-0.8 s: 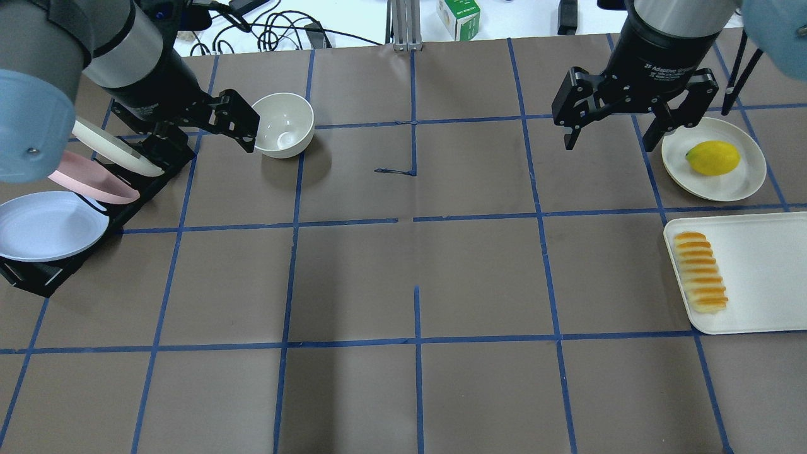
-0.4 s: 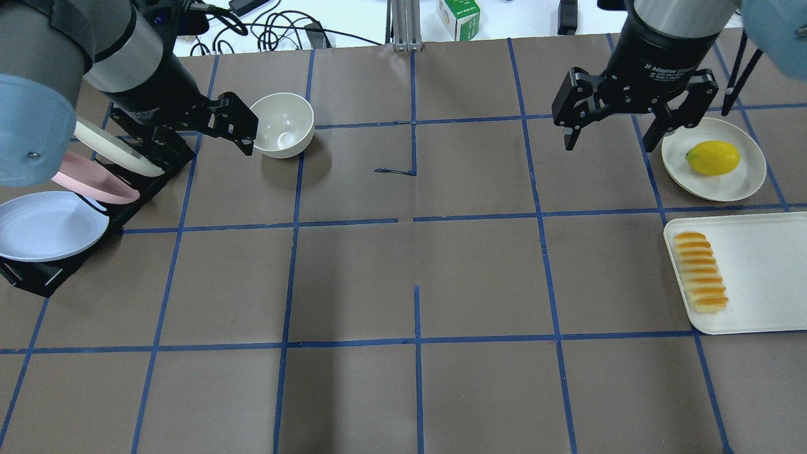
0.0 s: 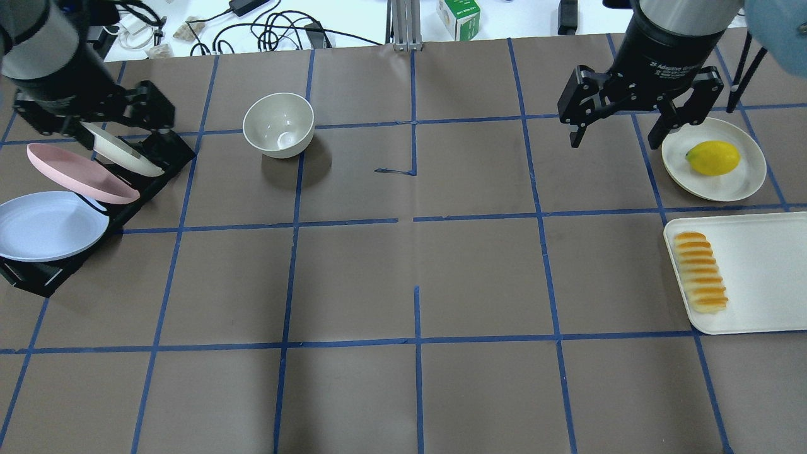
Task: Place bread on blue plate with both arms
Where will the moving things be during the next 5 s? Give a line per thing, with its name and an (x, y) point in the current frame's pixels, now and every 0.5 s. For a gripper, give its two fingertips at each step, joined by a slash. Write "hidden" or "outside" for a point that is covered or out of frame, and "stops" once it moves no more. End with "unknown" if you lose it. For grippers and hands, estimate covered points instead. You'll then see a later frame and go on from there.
blue plate: (48, 226) (48, 226) (48, 226) (48, 226) (47, 226) (38, 234) (29, 245) (73, 258) (214, 221) (327, 200) (402, 198)
ridged golden bread: (701, 271) (701, 271) (701, 271) (701, 271) (702, 271) (711, 266) (724, 256) (722, 197) (637, 174) (556, 181) (493, 199)
robot's left gripper: (100, 145)/(168, 141) outside/(7, 162) outside outside/(1, 224) outside/(6, 237) outside outside outside (165, 211)/(165, 211) (311, 191)/(311, 191) (363, 197)/(363, 197)
robot's right gripper: (576, 143)/(647, 145) (628, 150)/(695, 155) (676, 187)/(734, 193) (684, 234)/(736, 238) (675, 255)/(723, 259) (685, 264)/(704, 266) (710, 245)/(721, 246) (723, 181)/(731, 182) (622, 155)/(629, 157) (550, 161)/(557, 162) (489, 177)/(496, 178)

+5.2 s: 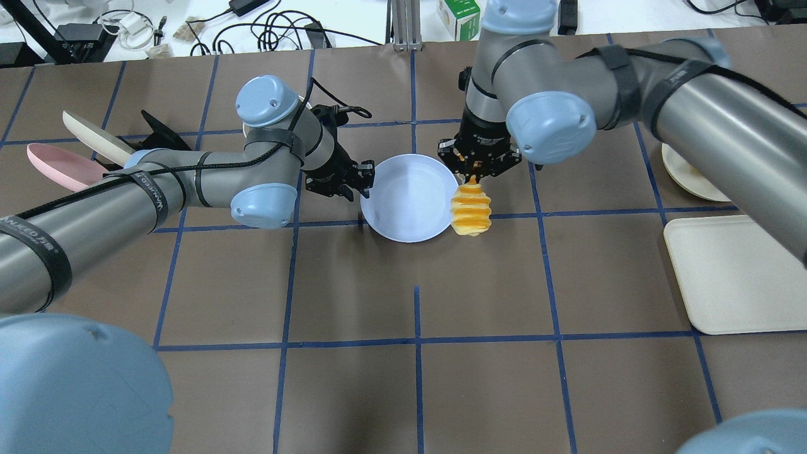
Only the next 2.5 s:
ridged golden bread: (470, 206) (428, 213) (408, 209) (421, 204) stops
robot's left gripper: (354, 196)/(364, 194) (285, 167)/(329, 164) (233, 151)/(292, 150) (211, 155)/(275, 154) stops
robot's right gripper: (466, 185)/(473, 185) (425, 192)/(431, 192) (402, 191)/(413, 192) (387, 182)/(428, 185) (429, 154)/(479, 159) (526, 142)/(588, 150)

